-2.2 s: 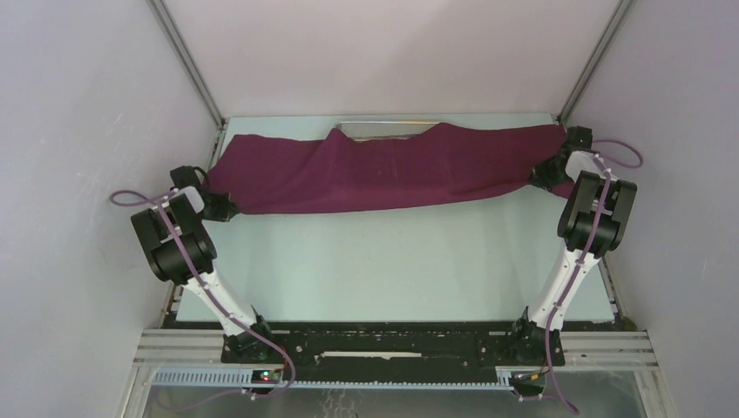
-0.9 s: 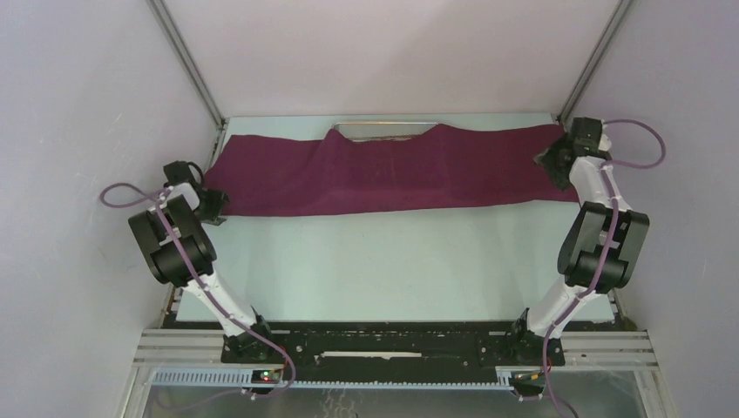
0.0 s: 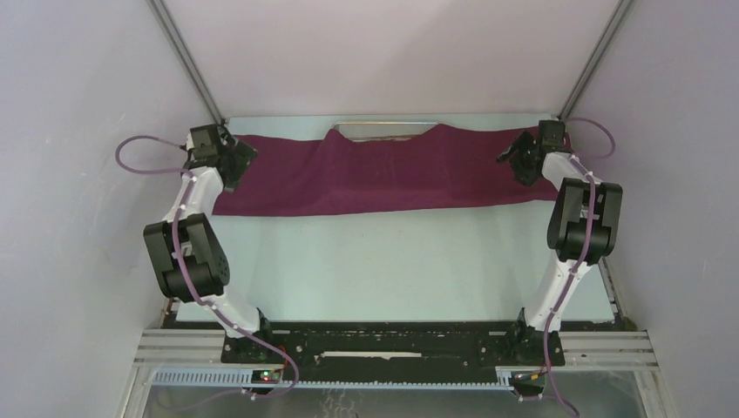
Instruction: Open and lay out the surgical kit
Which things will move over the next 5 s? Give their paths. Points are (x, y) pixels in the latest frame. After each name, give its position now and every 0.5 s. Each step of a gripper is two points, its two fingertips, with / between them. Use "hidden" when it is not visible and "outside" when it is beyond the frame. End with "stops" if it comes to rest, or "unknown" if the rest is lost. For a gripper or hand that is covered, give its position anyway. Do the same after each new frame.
robot's left gripper: (240, 179)/(254, 156) (259, 165)/(275, 143) (284, 152)/(304, 135) (307, 150)/(326, 142) (317, 156)/(334, 151) (324, 156)/(331, 154) (328, 153)/(328, 153) (328, 153)/(328, 153) (328, 149)/(328, 149) (325, 157)/(325, 157) (322, 208)/(322, 208)
robot's right gripper: (499, 161)/(514, 177) (517, 189)/(530, 207) (496, 166)/(515, 179) (451, 144)/(467, 147) (439, 149)/(454, 150) (438, 154)/(451, 155) (444, 152)/(446, 152) (445, 150)/(445, 150) (447, 148)/(447, 148) (449, 158)/(449, 158) (454, 205)/(454, 205)

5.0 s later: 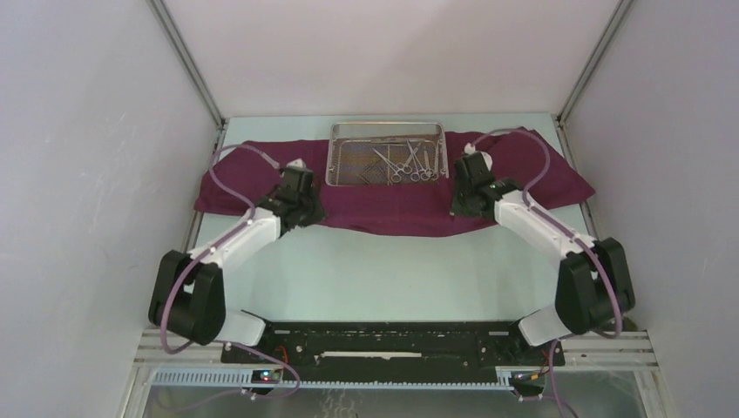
maroon cloth wrap: (394, 185) (393, 190) (392, 195) (391, 196) (391, 196) (391, 196) (391, 200) (390, 205) (390, 209) stops
robot's left gripper: (322, 215)/(322, 215) (320, 257)/(320, 257) (312, 264)/(320, 259) (305, 225)/(324, 217) (309, 224)/(331, 221) (323, 223)/(326, 223) (318, 241)/(318, 241) (318, 278)/(318, 278) (309, 293)/(315, 287) (276, 261)/(293, 247) (261, 247)/(276, 230)
robot's right gripper: (456, 212)/(456, 212) (458, 258)/(458, 258) (459, 263)/(472, 267) (446, 222)/(464, 223) (441, 226)/(459, 225) (446, 227)/(449, 227) (455, 237)/(455, 237) (460, 279)/(460, 279) (465, 292)/(466, 293) (464, 280)/(480, 286) (457, 262)/(474, 265)

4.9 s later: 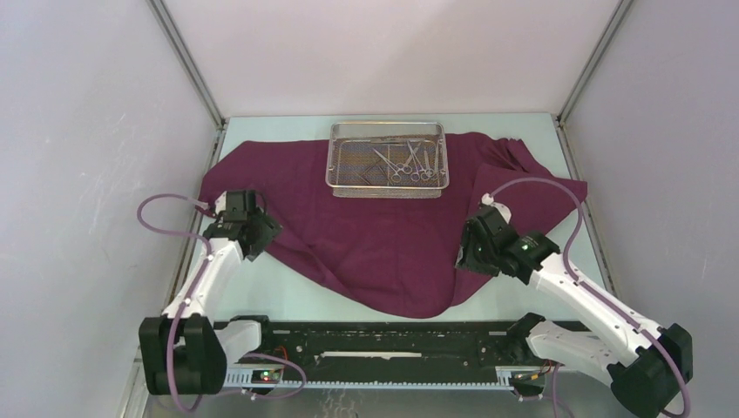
maroon cloth wrap: (393, 214) (393, 214) (393, 214) (392, 214) (389, 216) (386, 218) (385, 218) (385, 218) (384, 219) (378, 221) (372, 222)
robot's left gripper: (260, 248)/(276, 232) (269, 235)/(281, 220) (274, 226)/(276, 221) (273, 221)/(273, 221) (272, 228)/(272, 228) (271, 233)/(271, 233) (266, 241)/(266, 241) (261, 244)/(261, 244) (255, 248)/(255, 248) (233, 269)/(233, 269) (212, 286)/(212, 286)
robot's right gripper: (456, 264)/(474, 267) (462, 253)/(479, 257) (466, 244)/(483, 249) (468, 217)/(486, 224) (475, 191)/(491, 198) (477, 175)/(491, 182) (476, 173)/(489, 179) (485, 182)/(485, 182) (499, 179)/(499, 179) (522, 179)/(522, 179) (548, 195)/(548, 195)

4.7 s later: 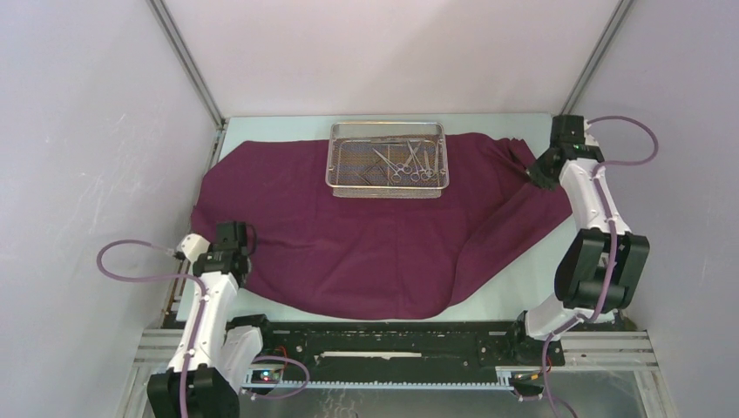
maroon cloth wrap: (375, 222) (371, 223) (367, 225) (371, 227) (381, 228) (390, 230) stops
robot's left gripper: (226, 283)/(226, 283) (198, 295)/(208, 274) (189, 275)/(210, 245) (259, 237)/(289, 221) (310, 249)/(340, 243) (314, 260)/(343, 256) (315, 260)/(344, 256) (302, 256)/(330, 247) (245, 265)/(269, 241) (202, 296)/(212, 263) (197, 311)/(202, 279)
robot's right gripper: (532, 182)/(532, 182) (558, 199)/(558, 199) (578, 215)/(578, 215) (598, 238)/(598, 238) (625, 259)/(625, 259) (635, 275)/(635, 275) (631, 267)/(637, 285) (559, 211)/(582, 238) (492, 205)/(521, 223) (444, 217)/(475, 226) (428, 228)/(460, 233)

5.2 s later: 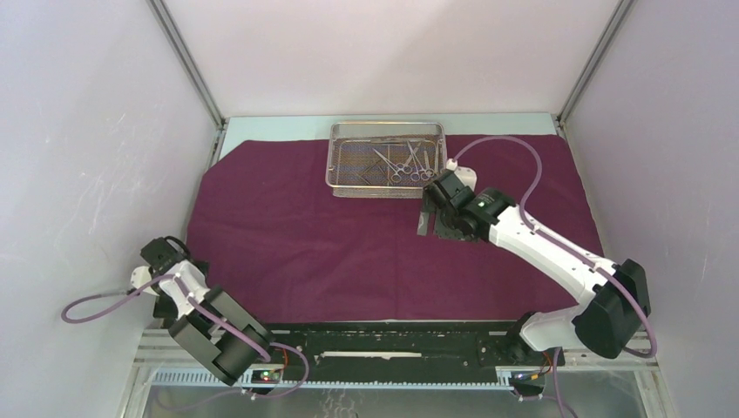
robot's left gripper: (196, 315)/(200, 283) (184, 322)/(189, 291) (185, 310)/(187, 294) (188, 291)/(188, 291) (181, 285)/(181, 285) (177, 279)/(177, 279) (168, 285)/(172, 280) (171, 278)/(192, 250) (217, 229)/(241, 206) (224, 187)/(246, 167) (218, 156)/(237, 139)
robot's right gripper: (425, 231)/(457, 235) (415, 239)/(447, 240) (411, 242)/(444, 243) (411, 245)/(443, 246) (410, 246)/(442, 247) (409, 247)/(441, 248) (408, 248)/(441, 248) (409, 249)/(442, 248) (418, 234)/(449, 239) (418, 218)/(448, 224) (421, 209)/(450, 215)

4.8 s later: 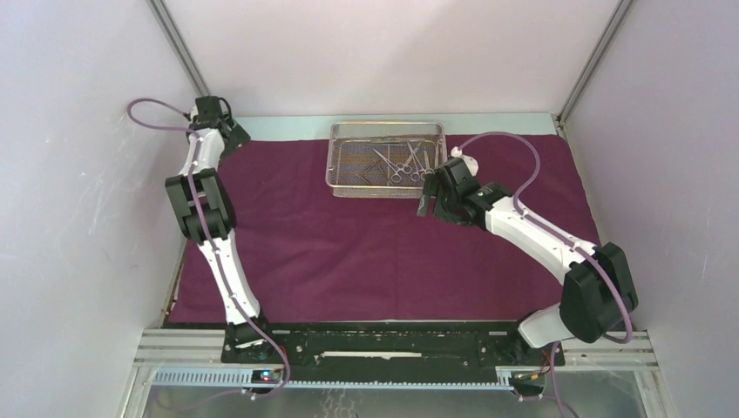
robot's left gripper: (221, 162)/(242, 144) (218, 162)/(235, 144) (229, 162)/(236, 152) (234, 161)/(234, 161) (206, 178)/(224, 161) (205, 181)/(224, 163) (193, 191)/(217, 178) (192, 195)/(213, 185) (200, 200)/(221, 188) (211, 197)/(212, 197) (230, 194)/(230, 194)
robot's right gripper: (422, 212)/(451, 218) (419, 209)/(447, 215) (417, 210)/(444, 216) (415, 211)/(441, 217) (414, 211)/(440, 217) (413, 212)/(439, 217) (411, 213)/(436, 218) (412, 212)/(438, 215) (411, 217)/(437, 219) stops

